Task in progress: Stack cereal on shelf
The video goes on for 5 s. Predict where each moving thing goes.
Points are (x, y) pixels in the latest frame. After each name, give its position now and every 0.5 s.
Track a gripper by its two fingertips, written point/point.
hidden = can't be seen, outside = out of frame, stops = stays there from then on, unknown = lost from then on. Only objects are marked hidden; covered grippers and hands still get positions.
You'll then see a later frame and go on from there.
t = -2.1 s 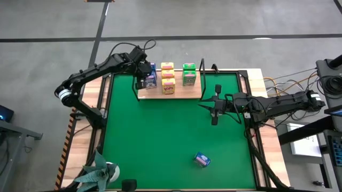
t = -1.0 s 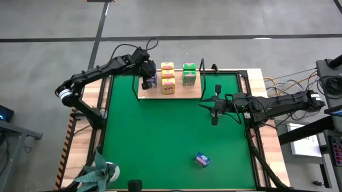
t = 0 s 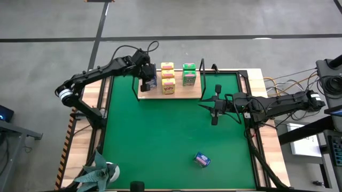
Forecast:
robot's left gripper: (155, 79)/(155, 79) (150, 80)/(150, 80) (145, 84)/(145, 84) (142, 80)/(142, 80) (142, 76)/(142, 76) (140, 75)/(140, 75) (140, 75)/(140, 75) (142, 76)/(142, 76) stops

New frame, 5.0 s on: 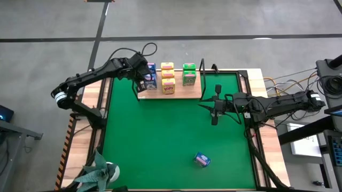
green cereal box: (217, 111) (217, 111) (217, 111) (217, 111) (217, 111) (217, 111) (217, 111) (217, 110) (211, 108) (197, 104) (189, 94)
robot's left gripper: (144, 77)/(144, 77) (148, 81)/(148, 81) (160, 95)/(160, 95) (163, 108)/(163, 108) (164, 107)/(164, 107) (164, 107)/(164, 107) (164, 107)/(164, 107) (164, 107)/(164, 107) (164, 107)/(164, 107) (163, 107)/(163, 107) (161, 108)/(161, 108)
robot's right gripper: (198, 104)/(198, 102) (198, 104)/(198, 102) (198, 104)/(198, 102) (209, 100)/(210, 99) (221, 103)/(221, 102) (220, 108)/(221, 100) (220, 112)/(220, 101) (220, 111)/(220, 104) (217, 108)/(217, 103) (203, 106)/(203, 101) (189, 94)/(189, 88)

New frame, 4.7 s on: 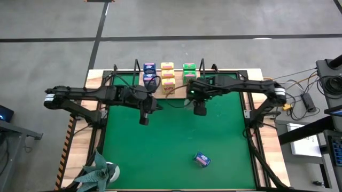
green cereal box: (191, 102) (189, 89) stops
robot's right gripper: (195, 103)/(195, 98) (190, 88)/(190, 84) (190, 87)/(190, 82) (190, 87)/(190, 83) (190, 86)/(190, 80) (191, 86)/(192, 79) (193, 80)/(193, 78) (192, 80)/(192, 80) (189, 81)/(189, 81) stops

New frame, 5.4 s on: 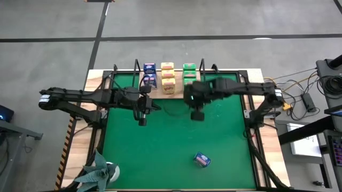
blue cereal box: (202, 159) (202, 159) (202, 159) (202, 159) (202, 159) (202, 159) (202, 159) (197, 156) (184, 142) (169, 121) (157, 101)
robot's left gripper: (161, 109)/(161, 109) (162, 109)/(162, 109) (163, 109)/(163, 109) (163, 108)/(163, 108) (164, 108)/(164, 108) (164, 108)/(164, 108) (164, 108)/(164, 108) (164, 107)/(164, 107) (160, 109)/(160, 109) (148, 106)/(148, 106) (142, 101)/(142, 101)
robot's right gripper: (190, 103)/(190, 103) (196, 137)/(196, 137) (196, 161)/(196, 160) (204, 158)/(204, 158) (204, 161)/(205, 156) (203, 166)/(206, 155) (204, 165)/(206, 158) (200, 162)/(201, 156) (187, 147)/(187, 140) (171, 126)/(171, 120) (162, 105)/(162, 100)

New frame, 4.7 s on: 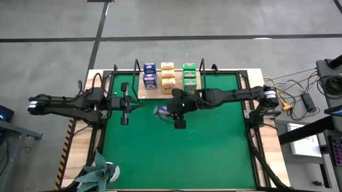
blue cereal box: (162, 111) (154, 97) (151, 91) stops
robot's left gripper: (145, 104)/(145, 104) (140, 97)/(140, 97) (139, 97)/(139, 97) (139, 97)/(139, 98) (140, 98)/(140, 98) (140, 98)/(140, 98) (140, 95)/(140, 95) stops
robot's right gripper: (167, 116)/(167, 110) (159, 99)/(158, 94) (154, 94)/(154, 89) (154, 94)/(153, 89) (154, 94)/(152, 86) (152, 91)/(151, 83) (152, 90)/(151, 83) (152, 91)/(151, 83) (162, 93)/(161, 90) (157, 92)/(157, 92) (156, 91)/(156, 91)

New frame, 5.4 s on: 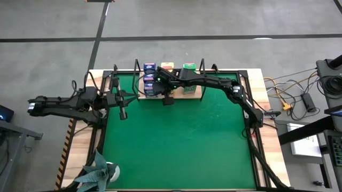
robot's left gripper: (140, 95)/(140, 95) (140, 95)/(140, 95) (140, 95)/(140, 95) (140, 95)/(140, 95) (140, 96)/(140, 96) (138, 97)/(138, 97) (138, 100)/(138, 100) (137, 103)/(137, 103) (130, 102)/(130, 102) (127, 103)/(127, 103) (130, 105)/(130, 105)
robot's right gripper: (159, 91)/(159, 91) (156, 88)/(156, 88) (156, 92)/(156, 92) (154, 92)/(154, 92) (163, 102)/(163, 102) (170, 106)/(170, 106) (187, 103)/(187, 103) (205, 105)/(205, 105) (214, 106)/(214, 106) (219, 104)/(219, 104) (216, 107)/(216, 107)

